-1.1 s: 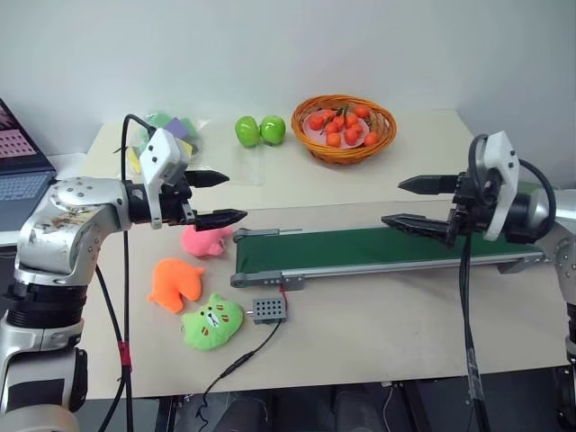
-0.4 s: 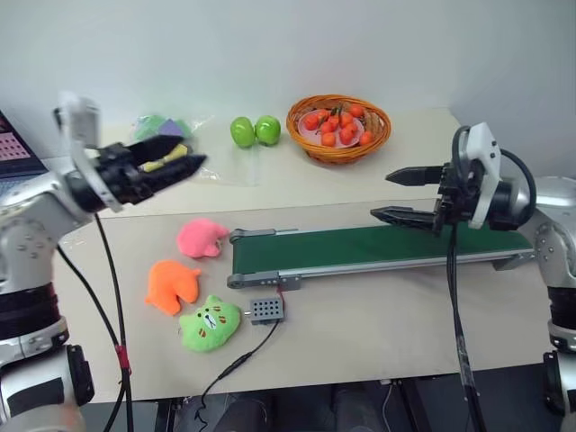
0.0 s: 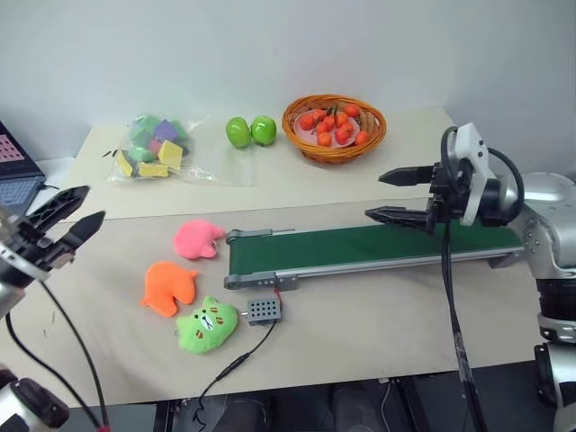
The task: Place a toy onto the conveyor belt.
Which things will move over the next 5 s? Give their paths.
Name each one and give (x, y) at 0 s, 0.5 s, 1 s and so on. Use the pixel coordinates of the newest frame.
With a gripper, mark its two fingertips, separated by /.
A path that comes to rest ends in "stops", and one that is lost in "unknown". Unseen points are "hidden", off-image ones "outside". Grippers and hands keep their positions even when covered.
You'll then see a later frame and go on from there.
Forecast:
orange plush toy: (168, 287) (167, 289) (169, 287) (177, 285) (189, 282) (193, 279) (189, 202) (237, 193) (250, 231) (256, 246) (269, 248)
left gripper: (89, 186)/(105, 212) (59, 263)/(74, 289) (126, 283)/(131, 307) (154, 276)/(151, 297) (185, 274)/(174, 296) (192, 280)/(184, 289) (188, 212)/(184, 217) (228, 192)/(233, 209) (241, 220)/(237, 240) (250, 235)/(243, 253) (256, 229)/(249, 257)
right gripper: (378, 179)/(364, 212) (358, 192)/(349, 227) (347, 185)/(340, 223) (362, 186)/(352, 223) (366, 189)/(356, 226) (370, 185)/(357, 223) (364, 190)/(352, 226) (361, 190)/(350, 226) (360, 190)/(348, 225) (361, 189)/(348, 225) (364, 188)/(352, 224)

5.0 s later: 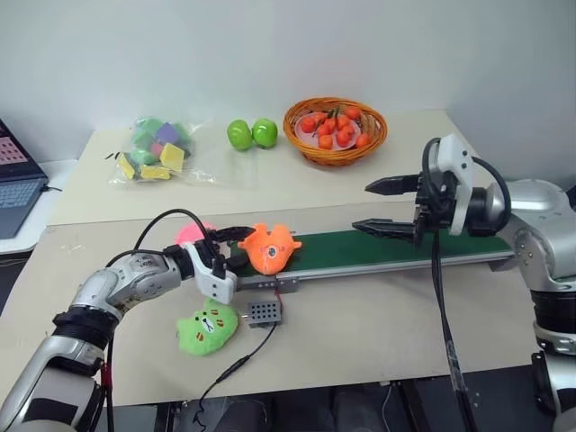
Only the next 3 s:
orange plush toy: (269, 248) (311, 243) (363, 237) (415, 233) (464, 227) hidden hidden
left gripper: (256, 229)/(249, 257) (226, 214)/(237, 250) (234, 201)/(250, 232) (237, 181)/(255, 213) (239, 158)/(261, 193) (244, 148)/(267, 185) (250, 142)/(273, 180)
right gripper: (364, 188)/(352, 224) (381, 191)/(366, 226) (398, 187)/(382, 222) (399, 185)/(382, 219) (399, 180)/(382, 214) stops

